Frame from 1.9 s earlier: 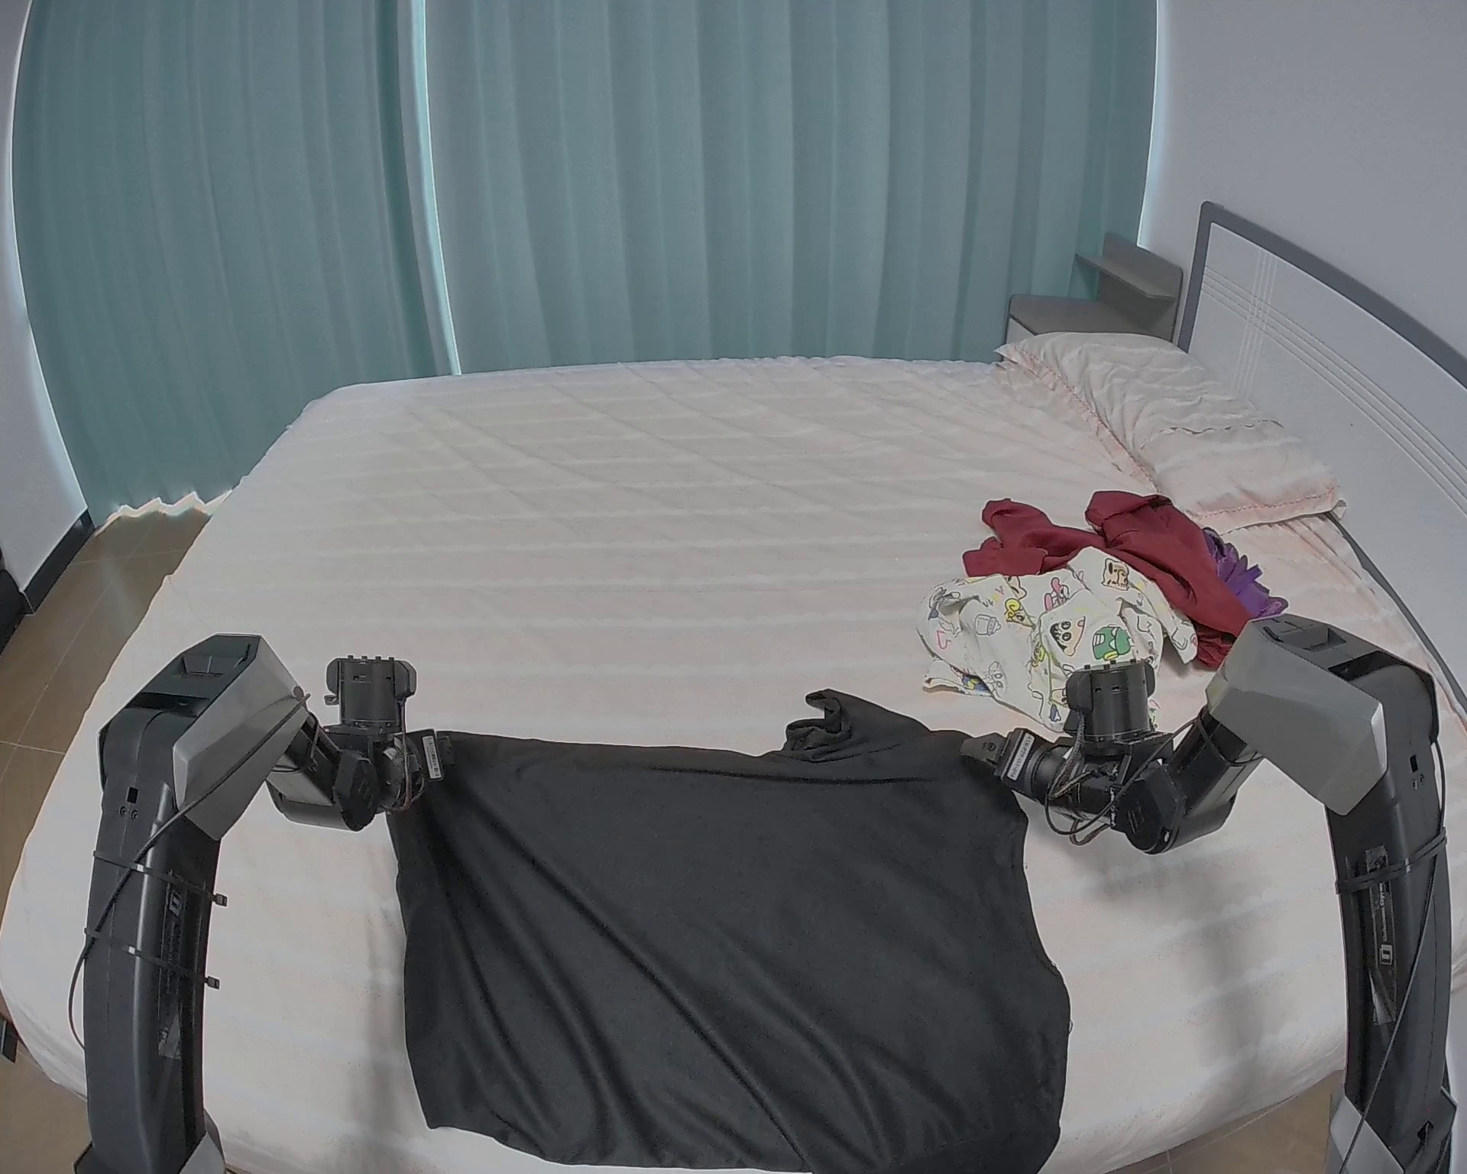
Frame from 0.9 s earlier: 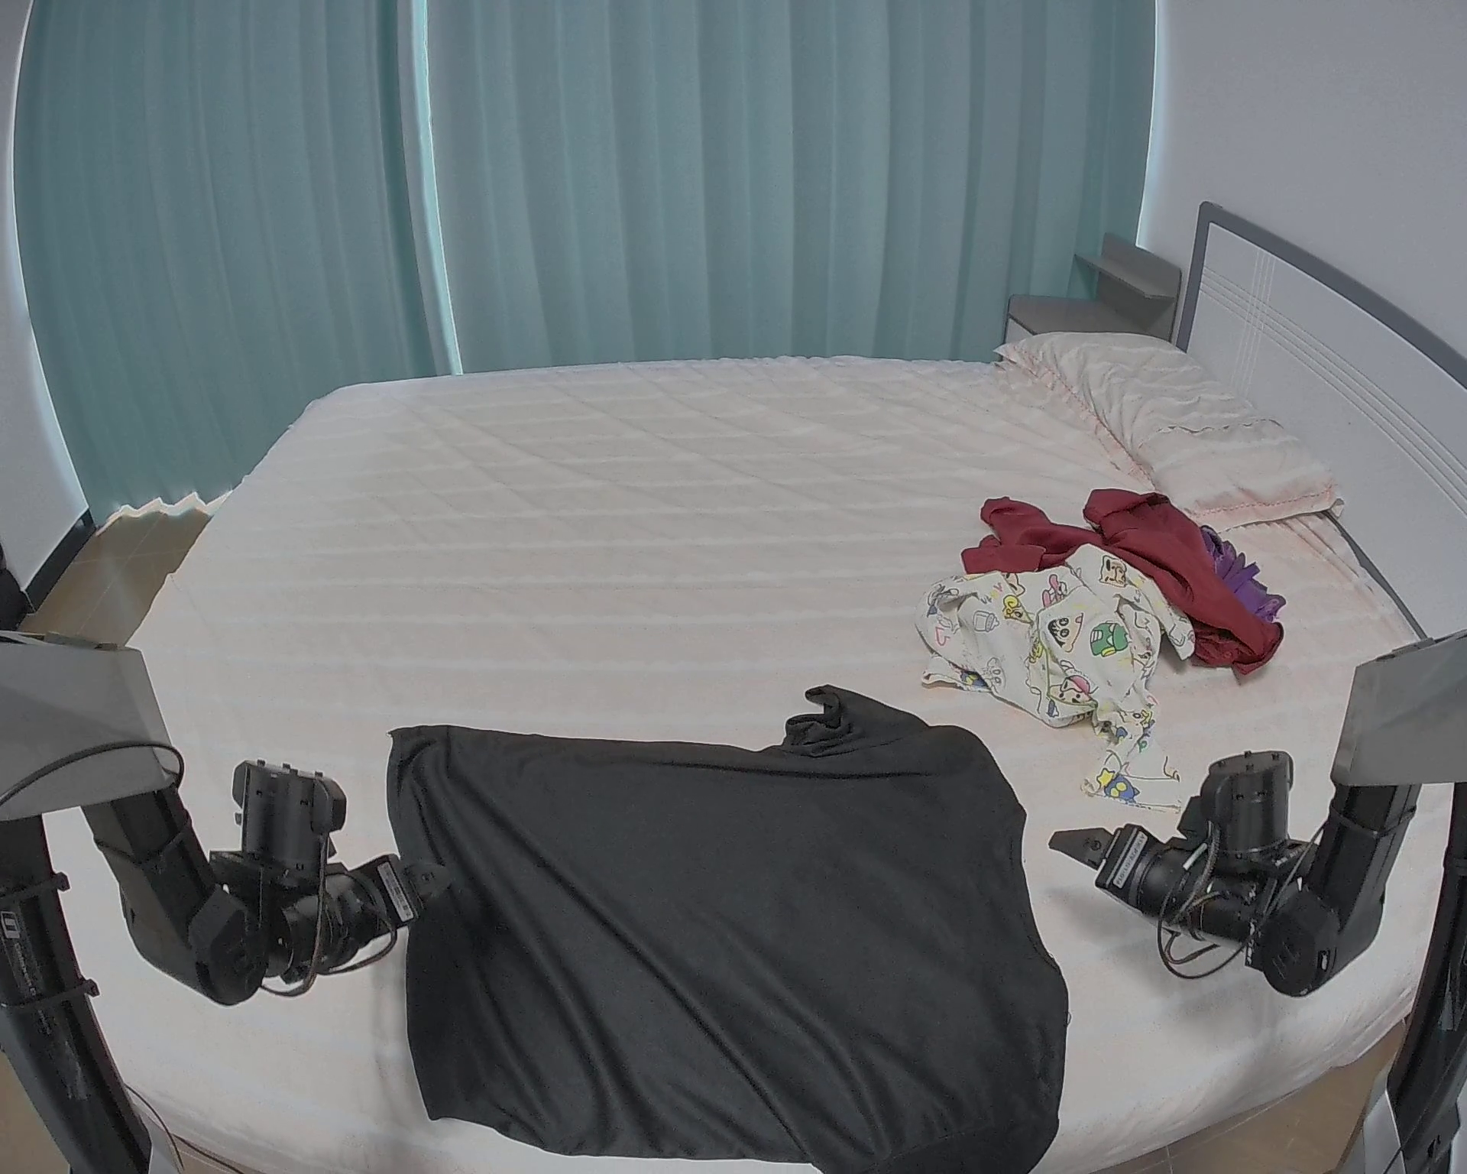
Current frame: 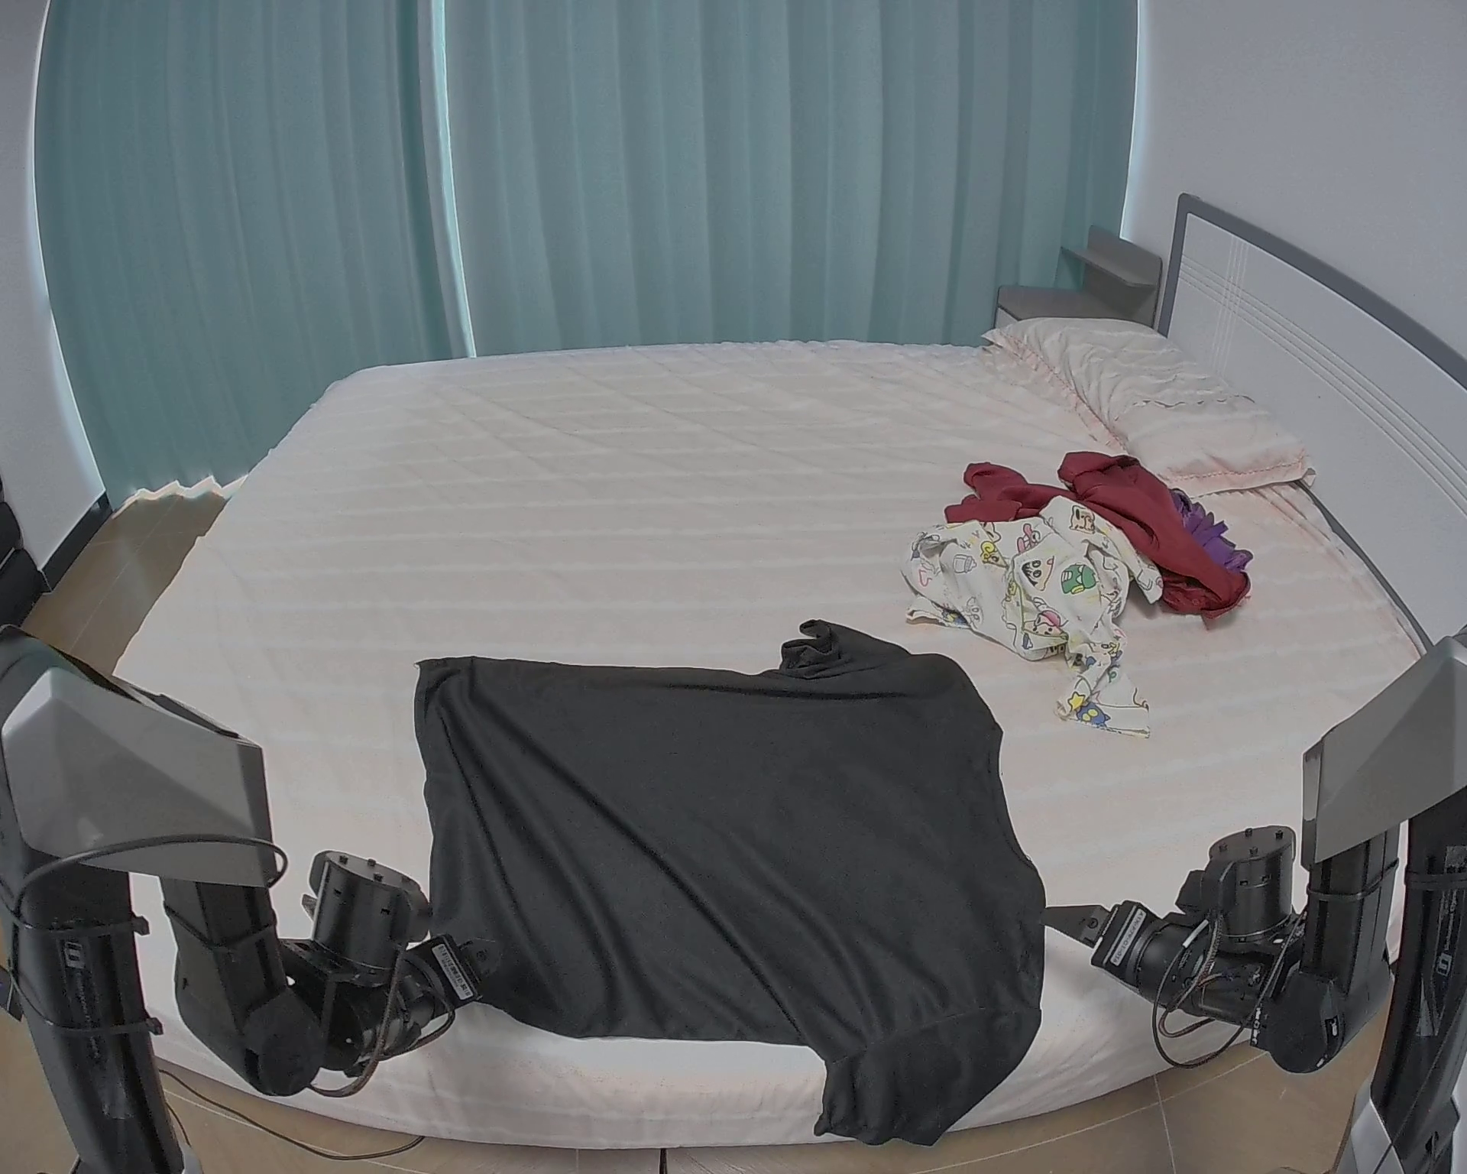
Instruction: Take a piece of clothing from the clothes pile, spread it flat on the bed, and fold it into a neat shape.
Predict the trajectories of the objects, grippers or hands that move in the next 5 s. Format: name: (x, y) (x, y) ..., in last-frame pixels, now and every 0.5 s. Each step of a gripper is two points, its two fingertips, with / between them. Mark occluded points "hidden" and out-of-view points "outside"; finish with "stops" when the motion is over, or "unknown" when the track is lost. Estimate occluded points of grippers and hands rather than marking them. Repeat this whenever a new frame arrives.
black T-shirt: (747, 853) (747, 853) (738, 853) (732, 853) (724, 837) (713, 819) (713, 819) (713, 819) (713, 819) (713, 819) (711, 838)
robot's left gripper: (403, 993)/(492, 952) (437, 998)/(510, 967) (415, 993)/(422, 991) (408, 999)/(414, 997) (413, 996)/(419, 994) (419, 1000)/(425, 998) stops
robot's right gripper: (1048, 913)/(1112, 956) (1045, 911)/(1109, 954) (1009, 936)/(1084, 958) (976, 920)/(1039, 937) (1004, 808)/(1008, 810) (967, 771)/(1018, 779) (990, 808)/(1066, 838) (908, 972)/(996, 990) (896, 1019)/(988, 1021) (908, 1013)/(984, 1009) (1008, 1038)/(1013, 1038)

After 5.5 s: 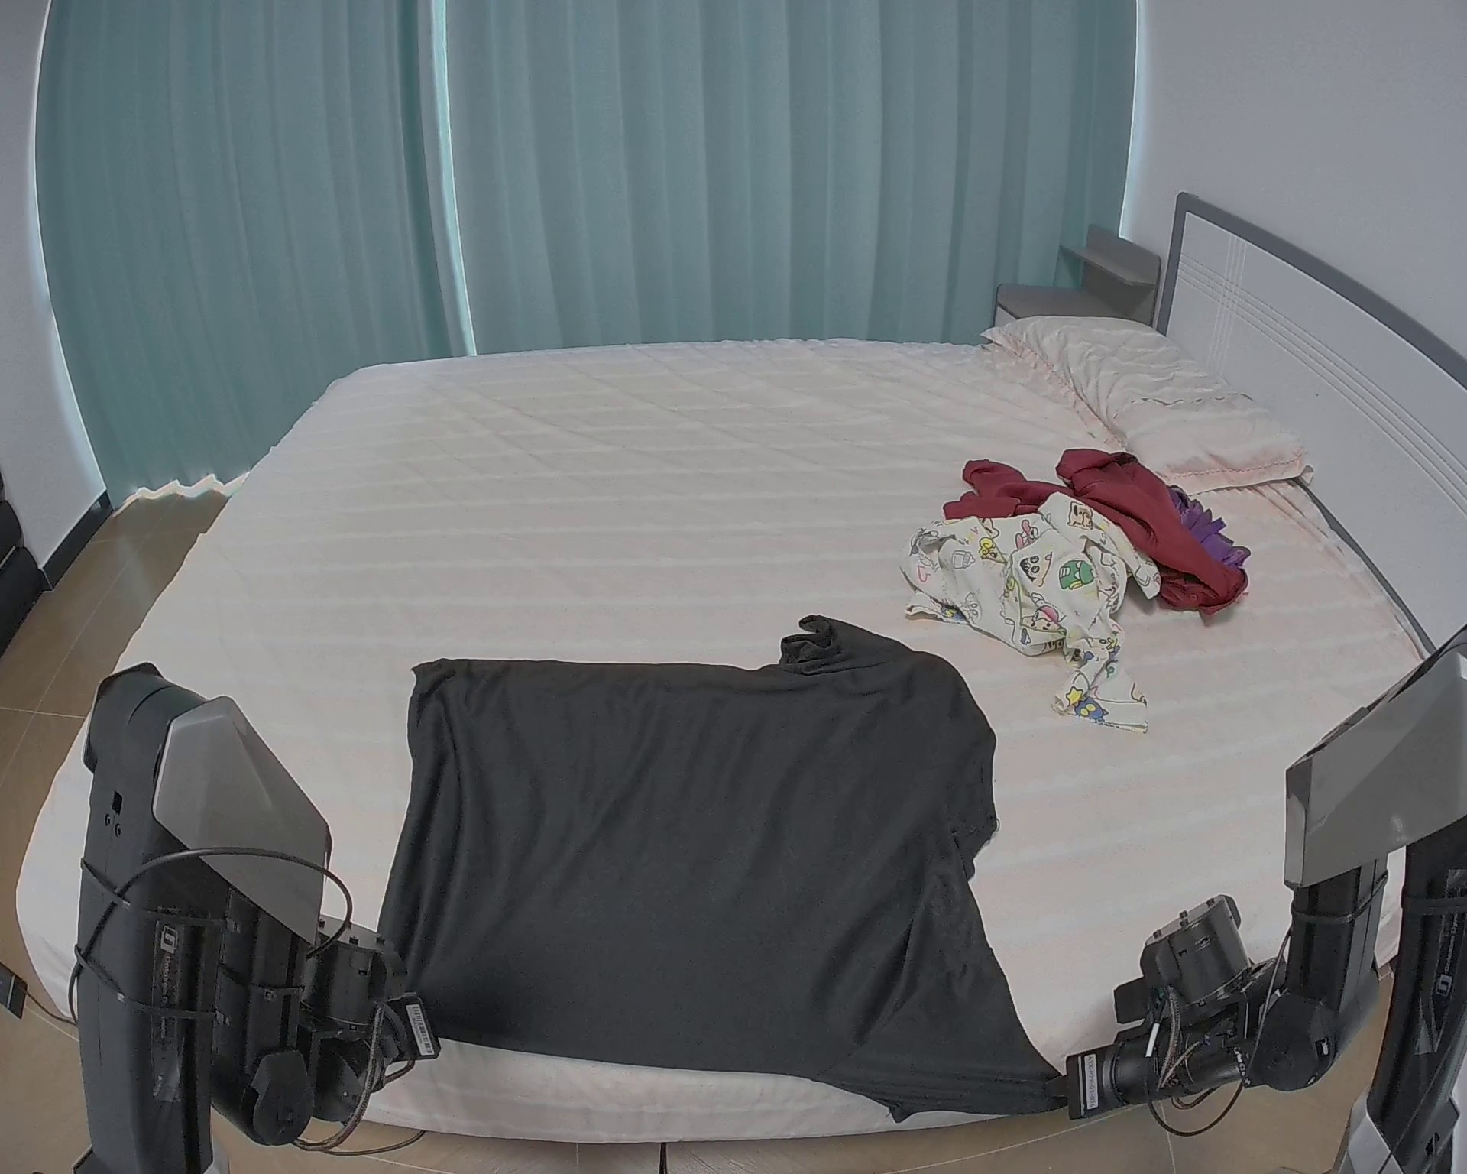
black T-shirt: (708, 869) (701, 860) (706, 864) (704, 865) (703, 866) (700, 867) (697, 869) (696, 875) (692, 903) (685, 949) (735, 957)
robot's left gripper: (379, 1003)/(386, 1002) (380, 1016)/(388, 1015) (326, 1006)/(427, 998) (299, 924)/(390, 900) (353, 930)/(416, 901) (355, 947)/(359, 946) (316, 967)/(395, 943) (315, 924)/(399, 892) (318, 914)/(397, 876) stops
robot's right gripper: (1055, 1084)/(1060, 1083) (1056, 1099)/(1078, 1093) (1013, 1017)/(1100, 1006) (1005, 919)/(1087, 929) (994, 909)/(1073, 928) (994, 919)/(1074, 937) (994, 923)/(1075, 941) (998, 887)/(1075, 913) (997, 883)/(1074, 910) (986, 855)/(1063, 883) (950, 759)/(1026, 798)

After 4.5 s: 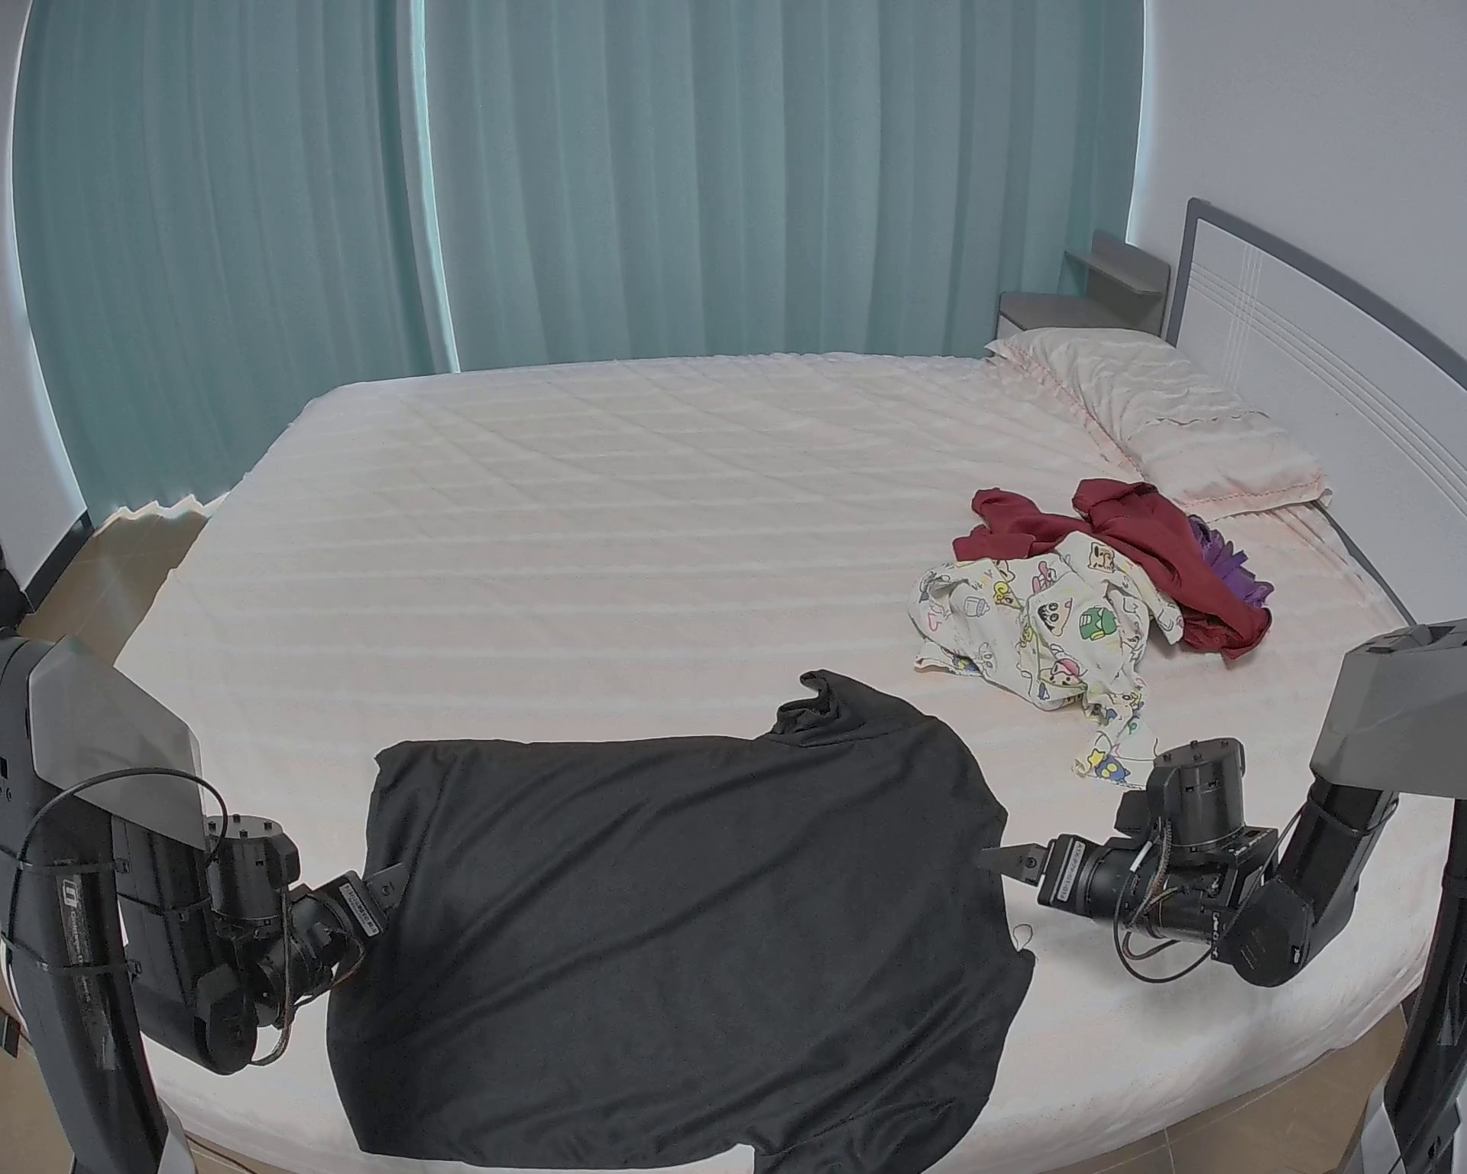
black T-shirt: (685, 949) (735, 957) (747, 980) (747, 991) (747, 987) stops
robot's left gripper: (320, 912)/(398, 873) (322, 916)/(399, 877) (325, 921)/(402, 881) (328, 929)/(405, 890) (329, 934)/(407, 895) (329, 937)/(407, 899) (330, 939)/(409, 902) (331, 941)/(409, 903) (334, 943)/(413, 906) (332, 943)/(411, 906) (328, 870)/(405, 827)
robot's right gripper: (986, 855)/(1063, 883) (950, 759)/(1026, 798) (878, 715)/(954, 763) (841, 721)/(919, 764) (873, 678)/(877, 680) (866, 628)/(870, 630) (839, 674)/(889, 688) (917, 695)/(994, 716) (935, 732)/(1008, 753) (983, 729)/(988, 731) (1008, 696)/(1012, 698)

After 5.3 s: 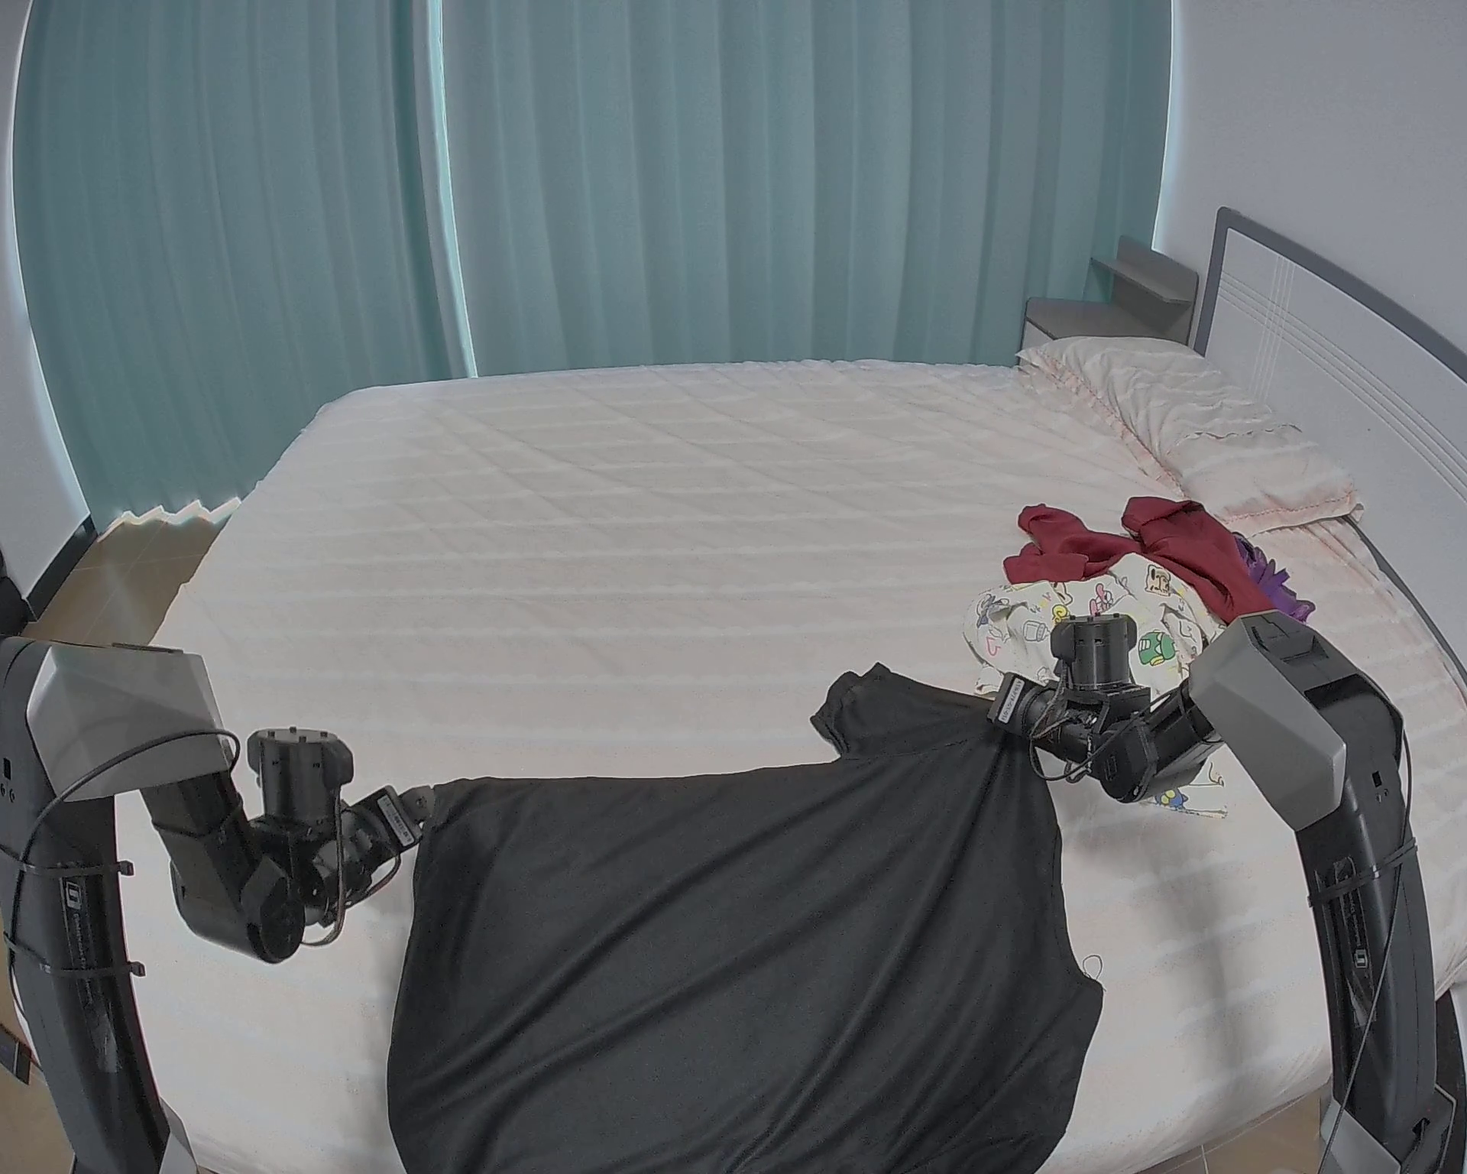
black T-shirt: (752, 977) (752, 978) (752, 979) (759, 967) (761, 959) (761, 962) (761, 963) (761, 963) (761, 963) (759, 950) (766, 907)
robot's left gripper: (350, 837)/(427, 793) (408, 770)/(485, 731) (421, 801)/(498, 773) (445, 749)/(450, 747) (427, 740)/(433, 738) (437, 801)/(516, 771) (472, 753)/(476, 751) (458, 775)/(475, 768) (465, 808)/(530, 785) (478, 758)/(484, 756) (441, 711)/(446, 708)
robot's right gripper: (1009, 700)/(1014, 703) (1010, 721)/(1015, 724) (1010, 726)/(1015, 728) (1019, 689)/(1023, 691) (1021, 652)/(1025, 655) (1015, 684)/(1019, 686) (1013, 687)/(1017, 689) (1014, 682)/(1019, 684) (1010, 692)/(1014, 694) (1011, 677)/(1016, 680) (1025, 583)/(1030, 586)

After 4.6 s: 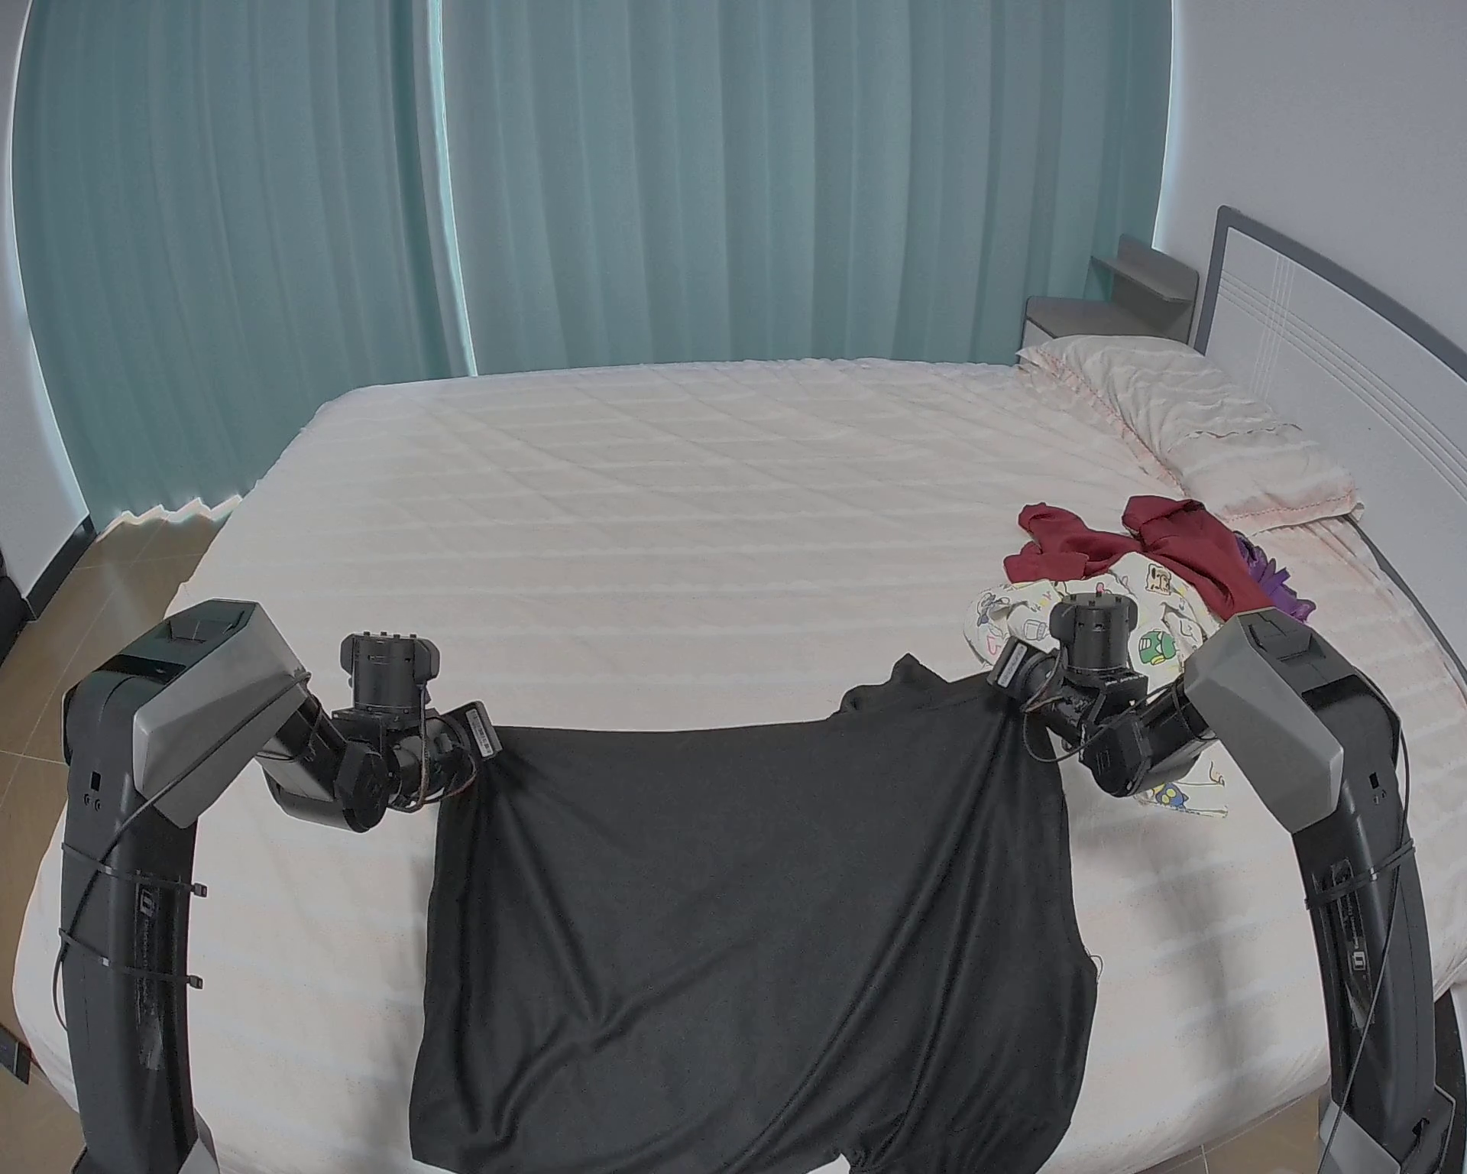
black T-shirt: (759, 947) (768, 897) (768, 905) (768, 913) (768, 922) (770, 858) (772, 829) (773, 823) stops
robot's left gripper: (470, 738)/(475, 736) (441, 712)/(446, 709) (441, 744)/(485, 725) (416, 756)/(490, 722) (377, 813)/(456, 774) (372, 978)/(455, 935) (418, 1011)/(496, 952) (455, 1022)/(543, 971) (459, 1002)/(531, 960) (435, 960)/(440, 956) (428, 955)/(433, 952)
robot's right gripper: (1016, 658)/(1021, 660) (1022, 584)/(1027, 586) (997, 638)/(1023, 648) (992, 663)/(1065, 692) (1032, 730)/(1106, 766) (1074, 810)/(1140, 857) (1072, 830)/(1128, 890) (1068, 847)/(1124, 906) (1065, 856)/(1122, 914) (1020, 911)/(1091, 943) (1002, 943)/(1080, 959)

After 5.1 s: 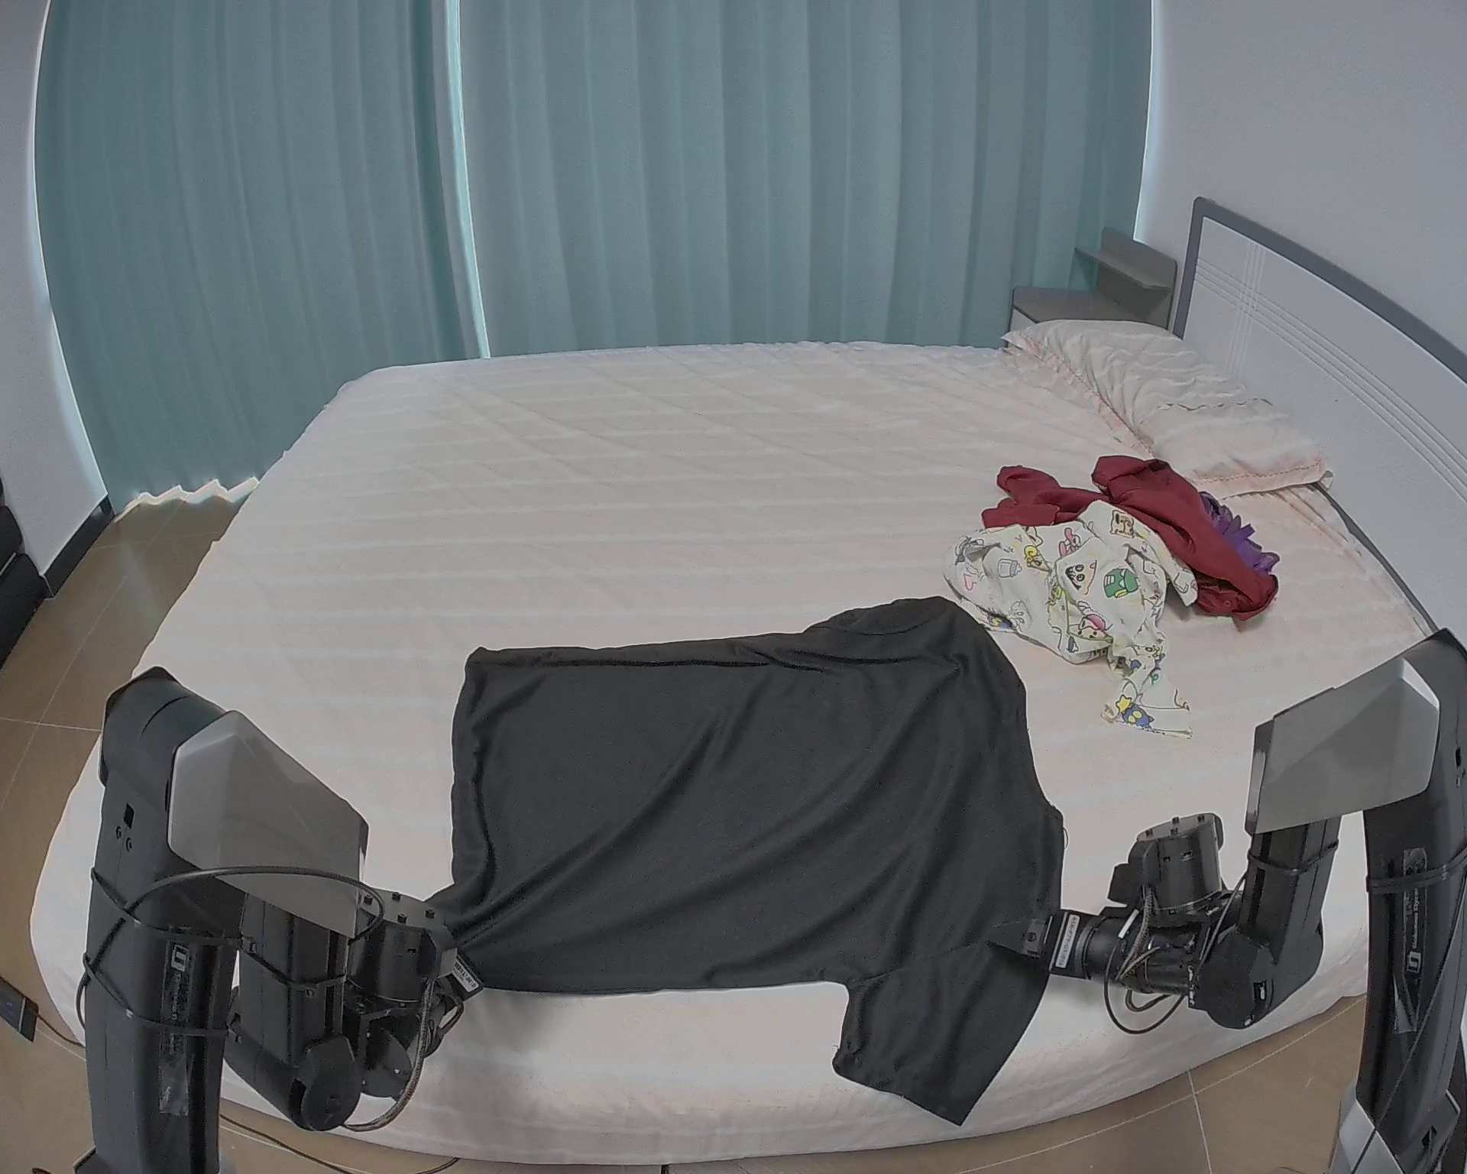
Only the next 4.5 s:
robot's left gripper: (429, 958)/(434, 955) (428, 973)/(433, 970) (433, 977)/(438, 974) (432, 986)/(437, 983) (432, 986)/(438, 984) (432, 987)/(438, 984) (433, 988)/(438, 985) (431, 990)/(436, 987) (414, 982)/(420, 980) (399, 1001)/(405, 1000)
robot's right gripper: (997, 931)/(1074, 948) (1025, 886)/(1030, 887) (1025, 822)/(1029, 823) (1001, 799)/(1076, 812) (995, 888)/(1071, 900) (970, 1012)/(1049, 1013) (970, 1021)/(1024, 1020) (1034, 1022)/(1038, 1022) (1066, 1046)/(1071, 1046) (1083, 1065)/(1087, 1064)

